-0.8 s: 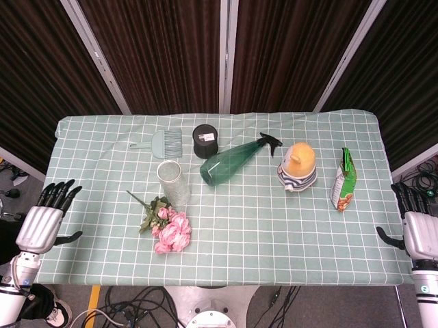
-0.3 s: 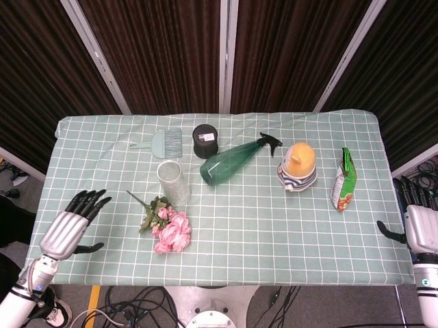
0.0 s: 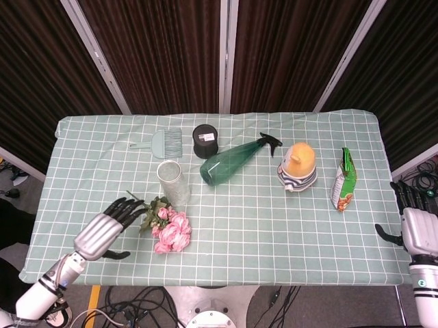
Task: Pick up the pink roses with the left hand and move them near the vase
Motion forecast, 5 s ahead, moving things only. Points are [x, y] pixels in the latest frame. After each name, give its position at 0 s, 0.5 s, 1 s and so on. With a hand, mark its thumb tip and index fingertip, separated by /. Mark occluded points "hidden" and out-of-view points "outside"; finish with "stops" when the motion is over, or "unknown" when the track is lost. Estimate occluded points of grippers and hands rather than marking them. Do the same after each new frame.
pink rose bouquet: [165, 225] [165, 225] [165, 225] [165, 225] [163, 224] [156, 224] [143, 225] [120, 213] [78, 167] [70, 133] [75, 122]
left robot hand: [130, 254]/[148, 210] [163, 258]/[188, 217] [180, 254]/[207, 216] [174, 255]/[202, 218] [166, 255]/[194, 219] [165, 250]/[185, 224] [162, 246]/[174, 230] [143, 232]/[153, 217] [111, 180]/[115, 161] [88, 137]/[77, 115] [73, 111]/[58, 94]
right robot hand: [376, 225]/[391, 183] [376, 226]/[390, 184] [374, 223]/[387, 181] [373, 223]/[385, 180] [371, 224]/[383, 181] [371, 225]/[382, 183] [370, 224]/[381, 182] [373, 222]/[385, 180] [375, 223]/[389, 180] stops

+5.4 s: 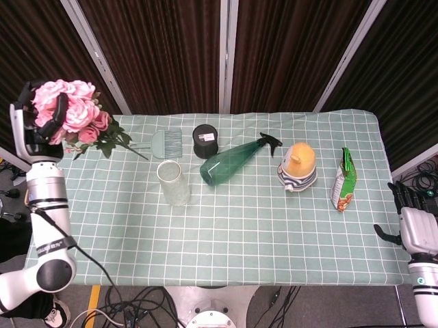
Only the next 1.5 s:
pink rose bouquet: [80, 117] [123, 131] [152, 152] [178, 180]
left robot hand: [63, 95]/[47, 83] [115, 111]/[102, 97] [146, 133]/[133, 109] [163, 156]/[145, 112]

